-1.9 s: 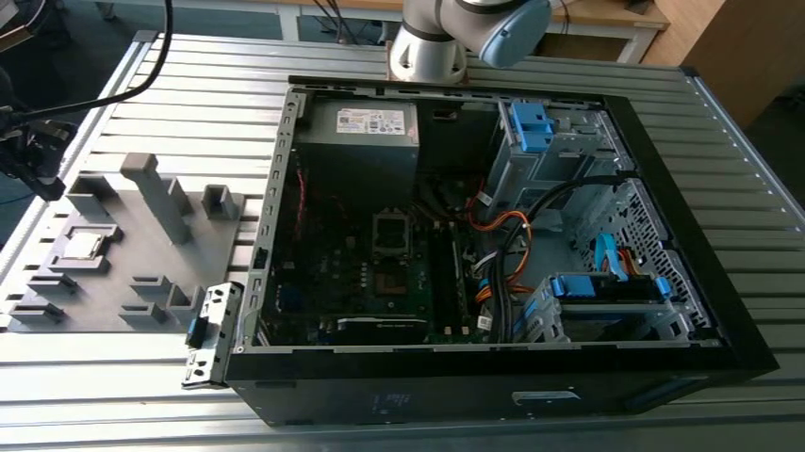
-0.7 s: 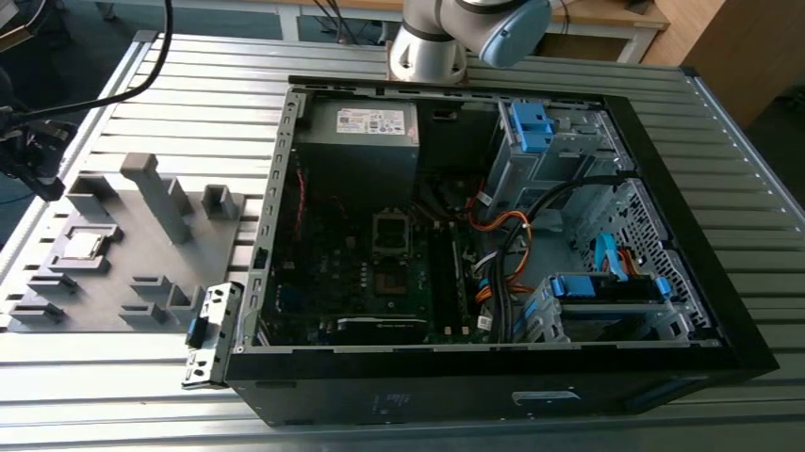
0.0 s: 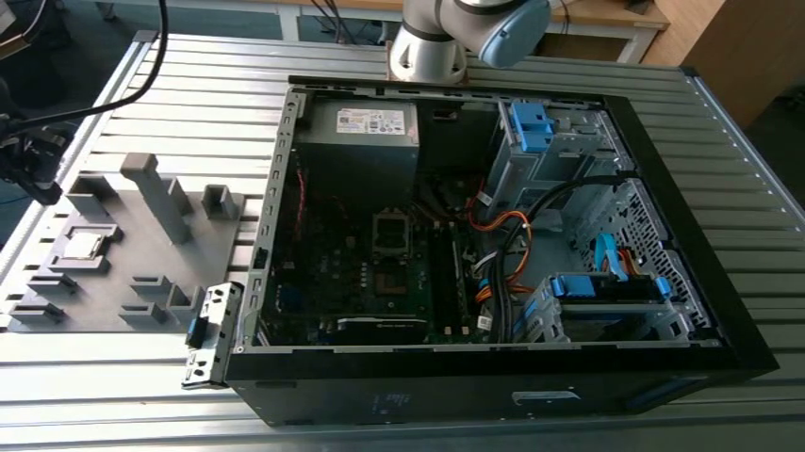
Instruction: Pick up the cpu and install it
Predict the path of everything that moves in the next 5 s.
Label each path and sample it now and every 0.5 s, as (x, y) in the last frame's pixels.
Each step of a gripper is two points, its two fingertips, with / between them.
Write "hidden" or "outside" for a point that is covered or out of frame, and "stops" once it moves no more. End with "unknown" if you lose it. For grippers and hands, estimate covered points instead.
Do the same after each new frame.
gripper: (56, 200)/(55, 200) (59, 203)/(58, 203) (60, 205)/(60, 205) (60, 205)/(59, 205) (58, 205)/(57, 205) (58, 206)/(58, 206) (58, 209)/(58, 209) (61, 216)/(60, 216) (65, 221)/(64, 221) stops

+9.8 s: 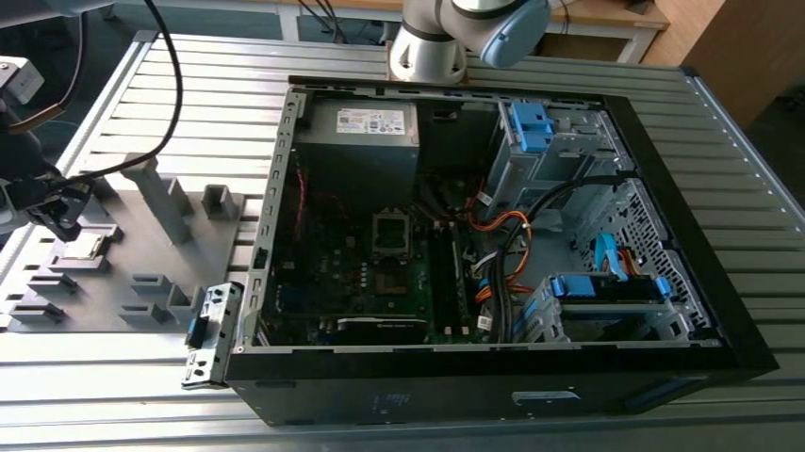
gripper: (75, 236)/(74, 236) (75, 236)/(74, 236) (83, 236)/(66, 235) (93, 236)/(53, 234) (98, 235)/(45, 233) (101, 237)/(46, 234) (103, 238)/(48, 237) (104, 239)/(49, 238) stops

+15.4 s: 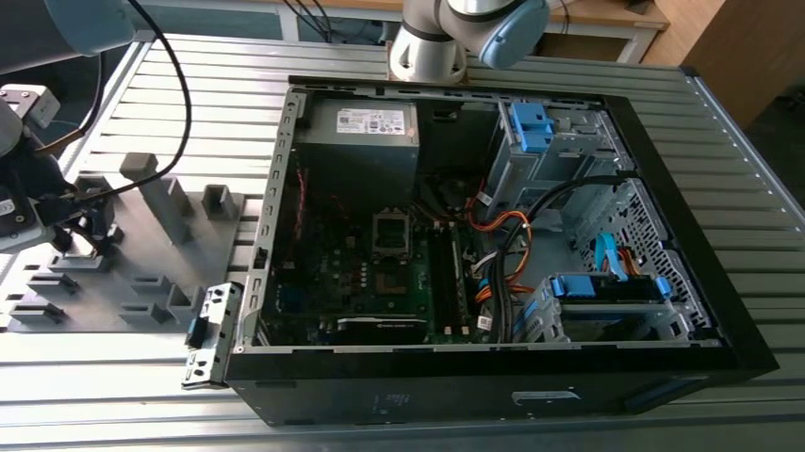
square silver CPU chip: (83, 245) (82, 245) (82, 245) (80, 243) (77, 241) (75, 238) (70, 233) (64, 227) (57, 220) (52, 215) (49, 213)
gripper: (103, 247)/(71, 246) (103, 246)/(70, 246) (103, 246)/(70, 246) (102, 246)/(70, 245) (100, 243)/(67, 243) (96, 239)/(63, 238) (91, 233)/(57, 233) (86, 227)/(51, 227) (79, 220)/(43, 219) (75, 215)/(38, 214) (75, 215)/(38, 214)

